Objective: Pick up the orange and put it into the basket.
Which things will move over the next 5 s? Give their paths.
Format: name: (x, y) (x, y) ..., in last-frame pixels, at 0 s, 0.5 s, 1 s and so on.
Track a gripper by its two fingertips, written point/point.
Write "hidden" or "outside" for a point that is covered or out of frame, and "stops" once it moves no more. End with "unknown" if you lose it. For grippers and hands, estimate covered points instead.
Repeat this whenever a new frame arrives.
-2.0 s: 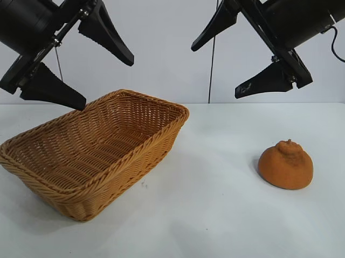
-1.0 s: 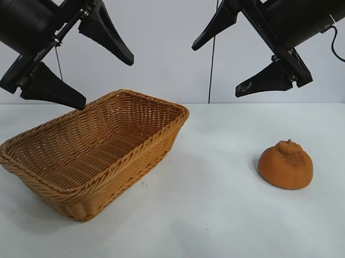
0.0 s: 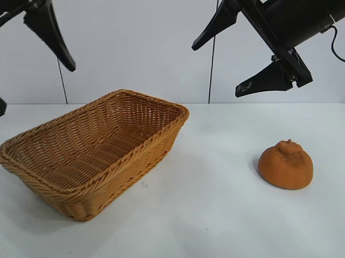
brown wicker basket: (94, 153) (94, 153) (94, 153) (94, 153) (96, 154) (102, 158) (117, 145) (109, 107) (134, 121) (139, 132) (144, 143)
left gripper: (73, 70)/(3, 112) (48, 97)/(0, 139) (52, 130)/(3, 174) (64, 158)/(12, 204) (60, 172)/(17, 211) (45, 186)/(27, 206) (49, 160)/(40, 172) (42, 122)/(33, 131) (65, 130)/(51, 131) (71, 136)/(57, 136) (77, 141)/(63, 141)

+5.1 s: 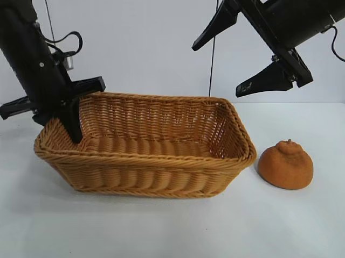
brown wicker basket: (145, 145) (150, 161) stops
left gripper: (78, 142)/(64, 141) (86, 161)/(64, 162) (94, 142)/(40, 155) (29, 111)/(0, 117) outside outside outside outside outside outside outside
right gripper: (194, 49)/(237, 94) (194, 49)/(237, 94) (194, 49)/(237, 94) (194, 49)/(237, 94) (194, 49)/(237, 94) (194, 49)/(237, 94) (194, 49)/(237, 94) (194, 52)/(238, 96) (204, 59)/(253, 96) (225, 81)/(277, 109) (245, 117)/(298, 138)

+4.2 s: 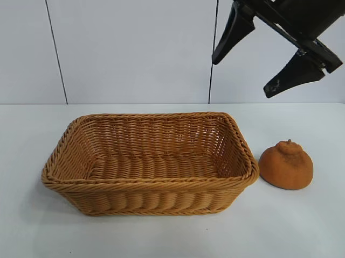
orange with knobby top: (286, 166) (286, 166) (286, 166) (286, 166) (291, 150) (298, 104) (252, 81) (175, 106) (144, 157) (147, 161) (149, 165)
right gripper: (214, 63)/(266, 95) (234, 98)/(287, 123) (255, 133)/(308, 151) (275, 161)/(310, 168) (286, 145)/(309, 143) (295, 99)/(316, 94) (250, 77)/(273, 71) (174, 103)/(195, 97) (144, 150)/(165, 145) (158, 123)/(195, 117) (171, 95)/(225, 88)

